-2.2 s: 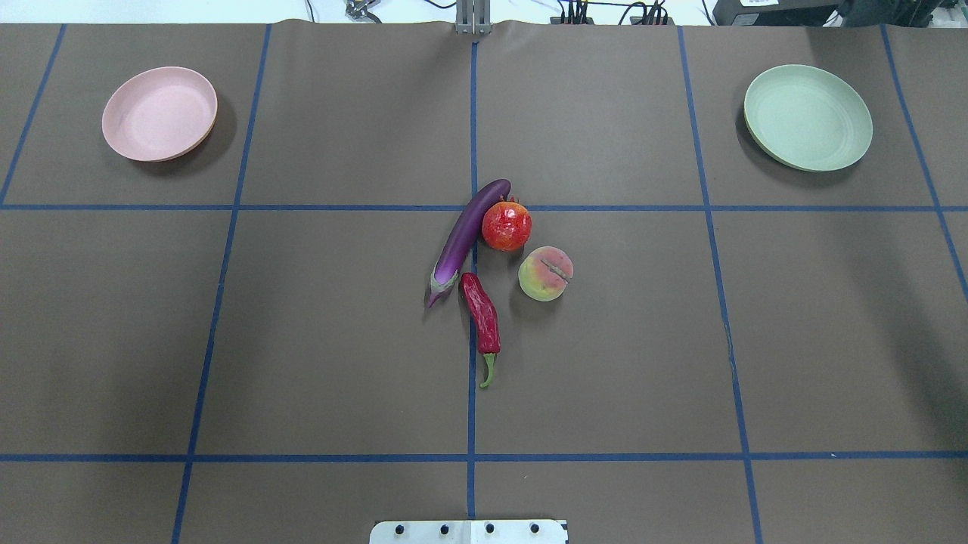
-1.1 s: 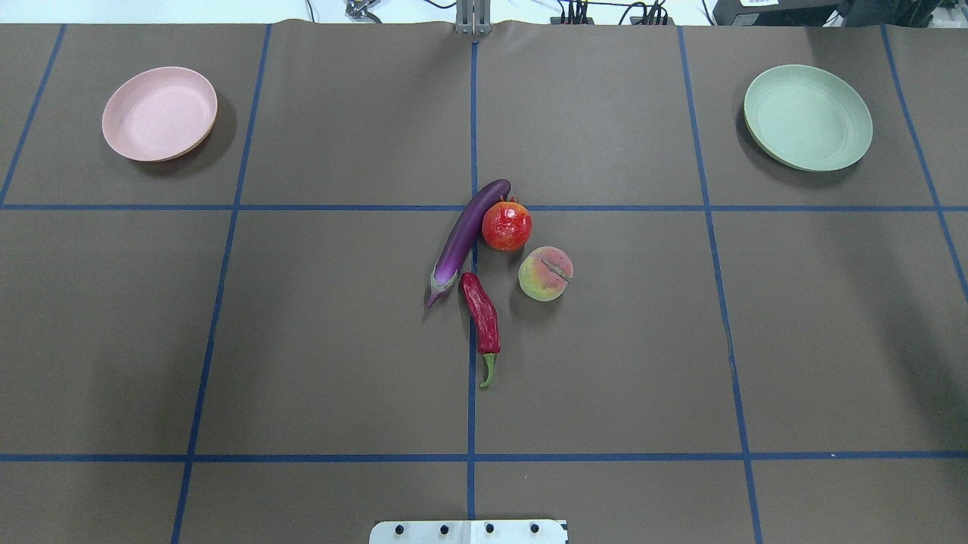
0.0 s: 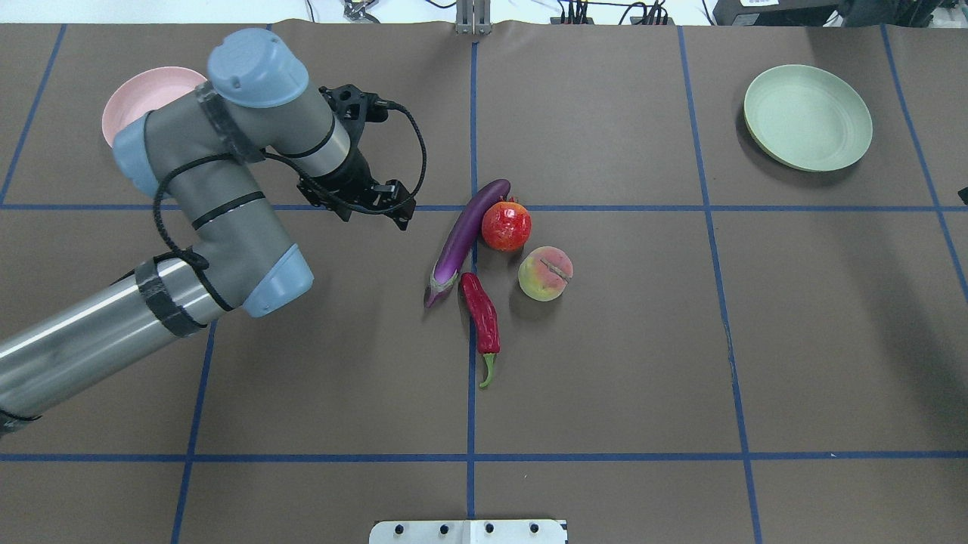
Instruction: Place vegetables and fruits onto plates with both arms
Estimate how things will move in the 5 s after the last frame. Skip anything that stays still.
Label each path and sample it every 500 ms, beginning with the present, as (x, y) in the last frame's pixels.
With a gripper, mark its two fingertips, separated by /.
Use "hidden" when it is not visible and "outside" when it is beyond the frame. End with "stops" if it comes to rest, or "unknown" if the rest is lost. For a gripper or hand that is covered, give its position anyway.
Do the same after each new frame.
purple eggplant: (466, 239) (466, 239) (466, 239) (466, 237) (447, 211) (360, 150) (221, 104) (163, 85) (157, 86) stops
robot's left gripper: (347, 217)/(399, 226) (406, 215)/(456, 227) (433, 227)/(477, 243) (432, 239)/(474, 255) (438, 236)/(465, 245) (339, 163)/(360, 164) (205, 118)/(227, 114) (135, 97)/(155, 91) (131, 94)/(150, 87) (123, 89)/(167, 72) (121, 75)/(171, 55)
robot's right gripper: (966, 200)/outside (956, 199)/outside (952, 201)/outside (951, 202)/outside (947, 201)/outside (897, 179)/(947, 177) (765, 178)/(819, 185) (627, 226)/(686, 235) (581, 256)/(639, 266) (565, 255)/(621, 271) (544, 260)/(599, 275)

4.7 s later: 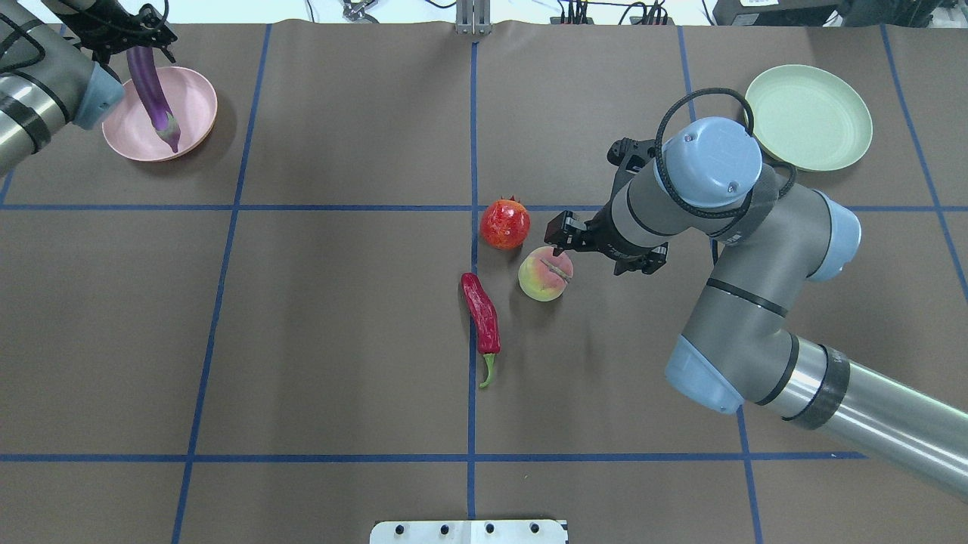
yellow-pink peach: (546, 274) (546, 274) (546, 274) (546, 274) (546, 274) (546, 274) (544, 266) (576, 221) (658, 143) (765, 99) (832, 100)
robot's left gripper: (120, 82)/(171, 62) (121, 74)/(172, 54) (124, 72)/(174, 52) (126, 70)/(177, 50) (127, 70)/(178, 50) (128, 69)/(178, 49) (130, 68)/(180, 48) (163, 62)/(213, 40) (297, 125)/(344, 99) (405, 184)/(452, 152) (466, 270)/(516, 243)
robot's right gripper: (558, 253)/(614, 270) (536, 262)/(590, 276) (533, 264)/(587, 277) (527, 260)/(580, 274) (525, 265)/(577, 278) (524, 266)/(577, 280) (525, 266)/(568, 279) (547, 215)/(590, 230) (642, 132)/(686, 145) (747, 92)/(792, 101) (814, 93)/(861, 98)

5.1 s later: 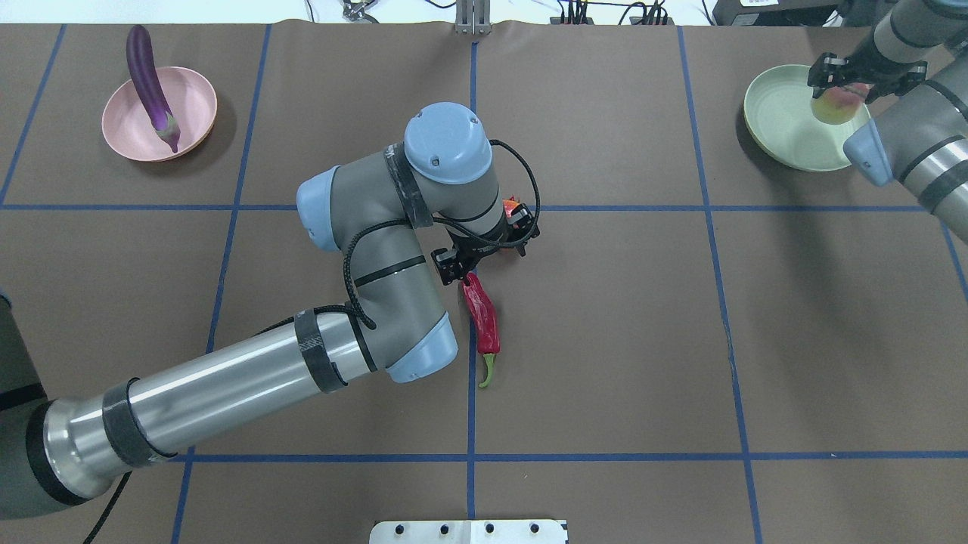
red chili pepper: (482, 322) (482, 322) (482, 322) (486, 320) (460, 276) (380, 190) (296, 147) (212, 105) (167, 82) (176, 86) (183, 89)
yellow-pink peach: (839, 100) (851, 105) (847, 114) (845, 120) (845, 121) (845, 121) hidden hidden hidden hidden (845, 121)
robot's left gripper: (467, 276)/(518, 249) (468, 304)/(521, 284) (469, 330)/(522, 314) (473, 337)/(515, 325) (475, 299)/(492, 294) (352, 182)/(371, 176) (203, 113)/(220, 105) (166, 92)/(181, 83) (159, 91)/(178, 82) (153, 88)/(194, 70) (151, 85)/(199, 63)
robot's right gripper: (817, 94)/(864, 99) (816, 93)/(873, 97) (808, 89)/(863, 94) (784, 82)/(837, 90) (762, 76)/(814, 89) (690, 96)/(740, 117) (636, 131)/(686, 156) (620, 149)/(669, 174) (611, 160)/(661, 184) (557, 198)/(607, 223) (514, 208)/(561, 237)

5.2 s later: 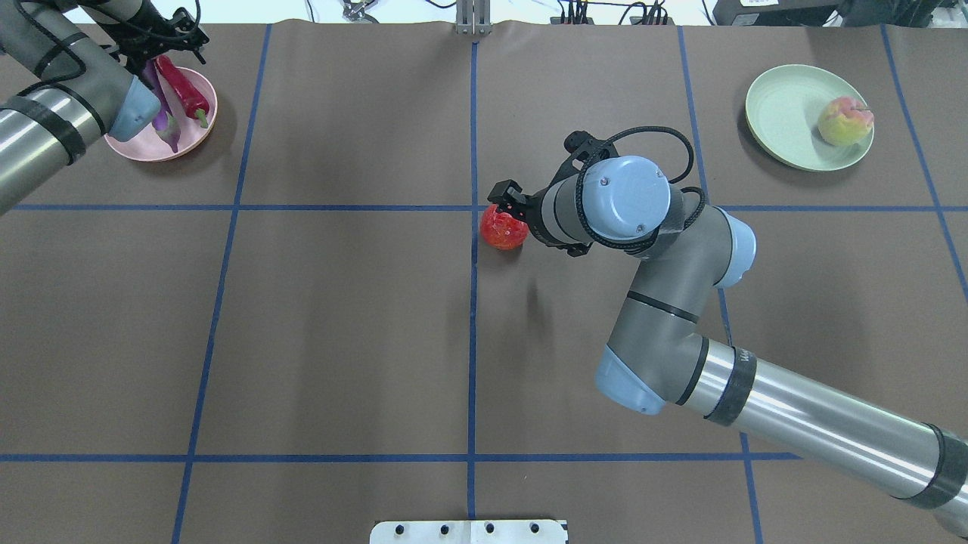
red pomegranate: (505, 225) (505, 225) (505, 225) (545, 198) (593, 165) (640, 132) (748, 98) (797, 96) (794, 104) stops
robot's left gripper: (152, 85)/(201, 63) (153, 85)/(202, 63) (157, 90)/(205, 68) (159, 92)/(207, 71) (169, 89)/(217, 68) (170, 88)/(219, 66) (169, 89)/(218, 67) (171, 87)/(220, 65) (159, 92)/(209, 73) (50, 114)/(106, 109) outside
robot's right gripper: (503, 210)/(549, 240) (493, 214)/(538, 244) (488, 211)/(532, 240) (485, 210)/(525, 237) (502, 195)/(539, 219) (616, 125)/(655, 143) (738, 86)/(780, 98) (778, 90)/(821, 100) (790, 82)/(844, 92) (883, 86)/(938, 93) outside

